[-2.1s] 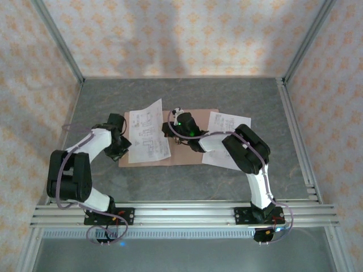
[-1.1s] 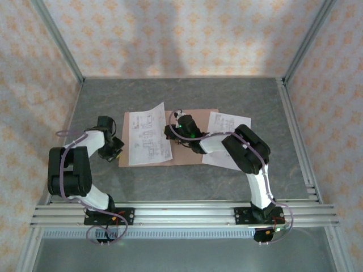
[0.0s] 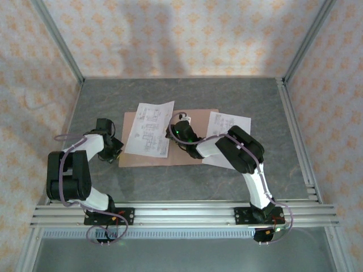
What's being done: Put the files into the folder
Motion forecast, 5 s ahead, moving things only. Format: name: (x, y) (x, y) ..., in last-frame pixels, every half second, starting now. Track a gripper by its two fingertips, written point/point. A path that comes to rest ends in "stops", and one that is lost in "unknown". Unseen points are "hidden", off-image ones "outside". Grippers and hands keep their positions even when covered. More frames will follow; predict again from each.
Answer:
white printed sheet: (150, 130) (147, 132) (145, 137) (144, 136) (143, 137) (143, 140) stops
robot's left gripper: (119, 155)/(119, 154) (119, 155)/(119, 154) (119, 155)/(119, 154) (119, 155)/(119, 154) (119, 155)/(119, 154) (119, 155)/(119, 154) (119, 154)/(119, 154) (120, 153)/(120, 152) (165, 128)/(165, 128) (170, 128)/(172, 128) (170, 130)/(172, 129)
robot's right gripper: (169, 127)/(169, 127) (161, 130)/(161, 130) (163, 134)/(163, 134) (164, 130)/(164, 130) (162, 134)/(162, 134) (161, 135)/(161, 135) (161, 135)/(164, 136) (165, 126)/(172, 128) (183, 129)/(187, 130) (181, 136)/(185, 138) (179, 140)/(183, 142)

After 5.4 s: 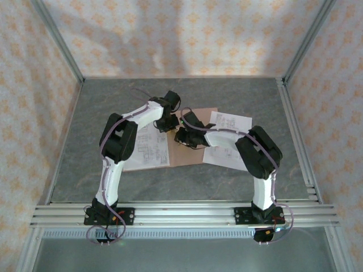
robot's left gripper: (170, 130)/(171, 130) (170, 130)/(170, 130) (170, 138)/(171, 138) (172, 146)/(172, 145) (171, 146)/(171, 146) (169, 144)/(170, 143) stops

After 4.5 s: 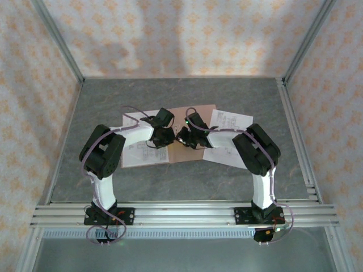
robot's right gripper: (177, 140)/(178, 140) (177, 139)/(177, 139) (178, 139)/(178, 139) (178, 139)/(178, 139) (182, 139)/(182, 139) (184, 140)/(186, 141) (175, 134)/(179, 137) stops

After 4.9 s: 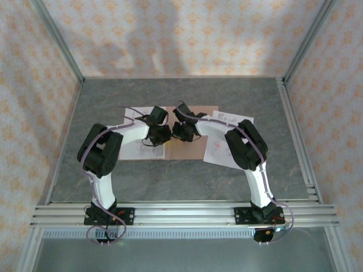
robot's right gripper: (175, 137)/(178, 138) (177, 138)/(178, 138) (177, 138)/(179, 138) (178, 137)/(180, 137) (178, 137)/(181, 137) (179, 136)/(181, 136) (180, 136)/(182, 135) (187, 137)/(189, 137) (186, 135)/(190, 136) (174, 136)/(179, 136) (173, 134)/(178, 135)

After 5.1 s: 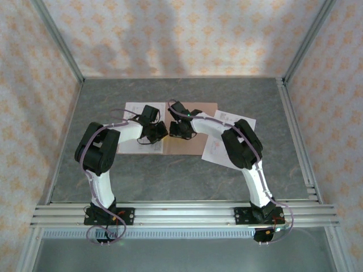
robot's right gripper: (173, 134)/(178, 135) (172, 131)/(175, 132) (172, 131)/(174, 132) (173, 131)/(173, 131) (174, 131)/(174, 131) (175, 132)/(175, 132) (174, 132)/(176, 132) (176, 132)/(177, 132) (176, 132)/(178, 132) (176, 131)/(179, 131) (177, 125)/(180, 126)

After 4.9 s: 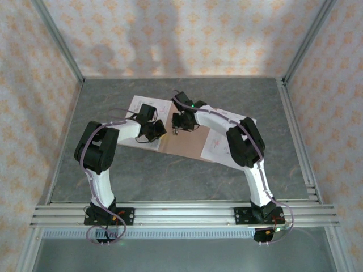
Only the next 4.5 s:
white printed sheet: (145, 122) (145, 125) (144, 127) (143, 128) (143, 128) (144, 129) (144, 131) (146, 130) stops
white printed sheet with red stamp: (230, 138) (230, 138) (230, 139) (230, 139) (230, 139) (230, 139) (230, 139) (229, 138) (211, 136) (209, 134)
robot's left gripper: (163, 135)/(164, 134) (163, 136)/(164, 136) (165, 139)/(165, 139) (165, 139)/(165, 139) (165, 139)/(165, 139) (165, 139)/(166, 139) (165, 142)/(166, 141) (168, 140)/(169, 140) (171, 139)/(172, 139) (172, 139)/(172, 139)
robot's right gripper: (176, 127)/(180, 127) (189, 103)/(193, 105) (181, 142)/(181, 142) (169, 129)/(169, 129) (175, 117)/(176, 117) (196, 110)/(203, 114) (243, 147)/(256, 157) (233, 141)/(245, 146) (217, 139)/(229, 141) (212, 136)/(224, 138)

